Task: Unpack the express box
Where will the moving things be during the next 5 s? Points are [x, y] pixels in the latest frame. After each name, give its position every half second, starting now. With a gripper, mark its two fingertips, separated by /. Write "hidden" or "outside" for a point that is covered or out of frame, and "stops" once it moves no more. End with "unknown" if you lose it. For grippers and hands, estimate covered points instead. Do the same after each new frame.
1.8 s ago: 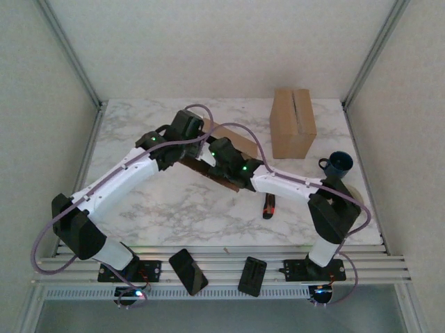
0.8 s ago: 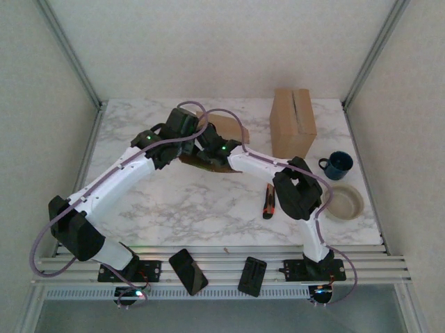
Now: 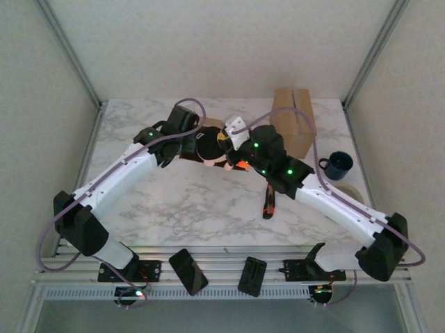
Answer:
open cardboard box: [212, 144] [188, 132] [173, 122] [159, 117] [147, 113] [144, 110] stops
black and orange plush doll: [220, 148] [229, 113] [236, 113] [240, 123] [237, 124] [229, 128] stops
robot's left gripper: [184, 136]/[184, 136] [167, 134]/[168, 134] [139, 130]/[139, 130] [134, 128]/[134, 128] [121, 130]/[121, 129] [117, 140]/[126, 123] [138, 97]/[159, 83] [240, 123]/[262, 122] [268, 118]/[286, 114] [267, 119]/[284, 114] [271, 121]/[287, 117]
robot's right gripper: [219, 136]/[219, 136] [231, 100]/[231, 100] [240, 101]/[240, 101] [248, 121]/[248, 121] [233, 107]/[233, 107] [221, 117]/[231, 118] [249, 91]/[274, 92] [309, 115]/[328, 126] [296, 109]/[309, 121] [289, 114]/[299, 126] [290, 116]/[302, 129]

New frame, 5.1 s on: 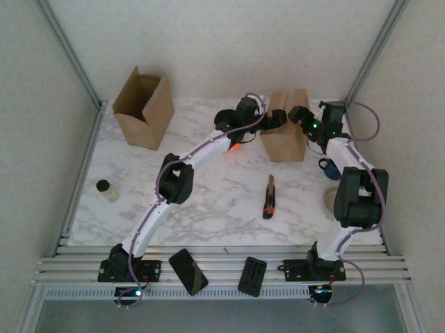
taped cardboard box: [285, 126] [280, 119] [275, 138] [278, 137] [287, 132] [285, 130] [285, 130] [285, 130] [284, 129] [282, 131] [272, 139]
robot's left gripper: [271, 121]/[288, 118] [266, 114]/[285, 111] [236, 120]/[261, 116] [246, 121]/[271, 120] [282, 128]/[302, 131] [273, 123]/[295, 126] [264, 111]/[287, 113] [267, 124]/[286, 124] [268, 124]/[285, 122] [270, 126]/[284, 125] [267, 127]/[283, 127]
robot's right gripper: [290, 113]/[302, 126] [285, 105]/[298, 118] [262, 109]/[277, 121] [276, 113]/[295, 126] [283, 107]/[301, 118] [284, 109]/[302, 119] [294, 112]/[313, 122] [289, 114]/[304, 125] [290, 116]/[300, 126] [290, 120]/[300, 129] [286, 122]/[298, 132]

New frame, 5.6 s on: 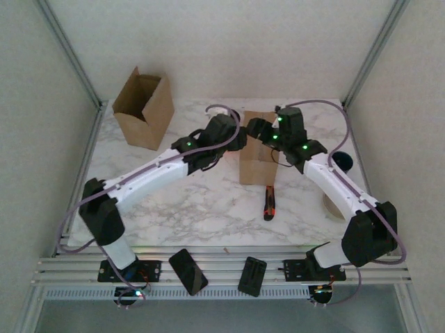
taped cardboard box: [260, 148] [260, 148] [261, 148] [265, 147] [266, 147] [267, 147] [267, 146] [261, 144] [239, 142] [223, 148] [216, 159]
red and black utility knife: [270, 199] [270, 199] [269, 199] [265, 198] [262, 196] stops
robot's left gripper: [223, 135]/[244, 133] [248, 154]/[271, 157] [243, 136]/[268, 136] [242, 142]/[265, 141] [248, 134]/[269, 132] [251, 136]/[269, 135] [252, 136]/[265, 134] [248, 138]/[263, 136] [229, 129]/[247, 127] [192, 154]/[211, 151] [193, 172]/[213, 168]
robot's right gripper: [247, 127]/[261, 134] [240, 128]/[262, 133] [260, 109]/[280, 116] [261, 107]/[281, 115] [268, 122]/[289, 130] [271, 125]/[281, 132] [271, 126]/[280, 131] [266, 128]/[276, 133] [250, 117]/[261, 123] [198, 139]/[210, 141] [189, 147]/[206, 148]

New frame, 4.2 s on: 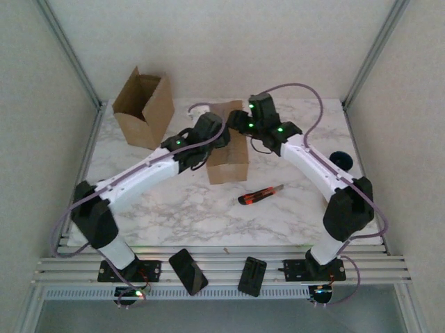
taped cardboard box: [227, 142] [220, 153] [213, 163] [194, 171] [178, 177] [178, 177] [178, 177] [179, 176] [188, 172] [198, 172] [203, 172]
robot's left gripper: [208, 134]/[226, 130] [189, 173]/[207, 170] [198, 173]/[222, 171] [198, 152]/[222, 148] [203, 161]/[225, 157] [151, 127]/[172, 115] [124, 153]/[141, 139] [130, 150]/[146, 137] [142, 147]/[159, 135] [153, 151]/[170, 139] [153, 155]/[170, 143]
robot's right gripper: [228, 121]/[240, 125] [191, 151]/[203, 151] [186, 143]/[208, 143] [208, 133]/[229, 136] [185, 155]/[203, 158] [197, 148]/[219, 147] [209, 212]/[231, 203] [202, 201]/[225, 194] [215, 191]/[238, 187] [229, 191]/[254, 188] [233, 185]/[258, 186]

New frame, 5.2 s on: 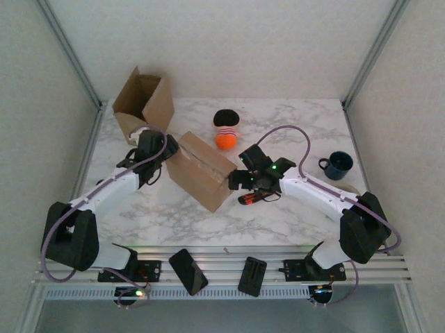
red and black utility knife: [259, 195] [259, 195] [259, 195] [259, 196] [260, 194] [259, 168] [250, 160] [243, 160] [236, 160] [235, 150] [235, 141]
robot's left gripper: [153, 154]/[170, 142] [150, 146]/[171, 133] [145, 142]/[168, 130] [146, 143]/[168, 131] [147, 143]/[170, 132] [197, 139]/[218, 137] [234, 148]/[253, 151] [238, 148]/[253, 150] [249, 145]/[251, 145] [241, 135]/[243, 135] [249, 115]/[250, 115]
robot's right gripper: [235, 184]/[259, 186] [246, 189]/[269, 200] [243, 191]/[263, 205] [249, 196]/[259, 204] [253, 198]/[259, 202] [257, 177]/[265, 177] [247, 172]/[254, 170] [238, 174]/[244, 170] [235, 174]/[242, 170] [244, 164]/[258, 156] [237, 146]/[238, 139]

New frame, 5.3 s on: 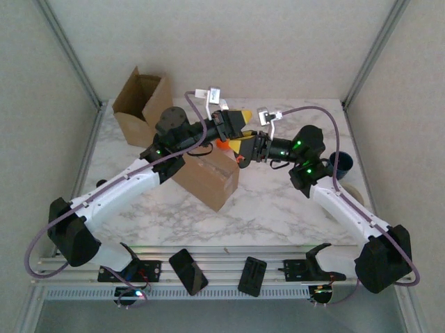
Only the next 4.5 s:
red and black utility knife: [234, 136] [236, 132] [237, 130] [236, 134] [235, 137] [234, 137] [232, 136] [230, 135] [228, 135] [220, 125]
robot's left gripper: [249, 113]/[251, 113] [230, 107]/[244, 112] [223, 117]/[237, 123] [229, 114]/[235, 118] [231, 115]/[232, 115] [231, 118]/[231, 118] [226, 116]/[227, 116] [224, 114]/[225, 115] [224, 114]/[224, 115] [172, 122]/[186, 115]
robot's right gripper: [230, 143]/[229, 140] [232, 139]/[232, 138] [233, 139]/[233, 138] [231, 145]/[231, 144] [231, 145]/[230, 143] [229, 135]/[228, 131] [229, 139]/[228, 137] [225, 138]/[225, 136] [225, 138]/[224, 136] [222, 117]/[224, 116]

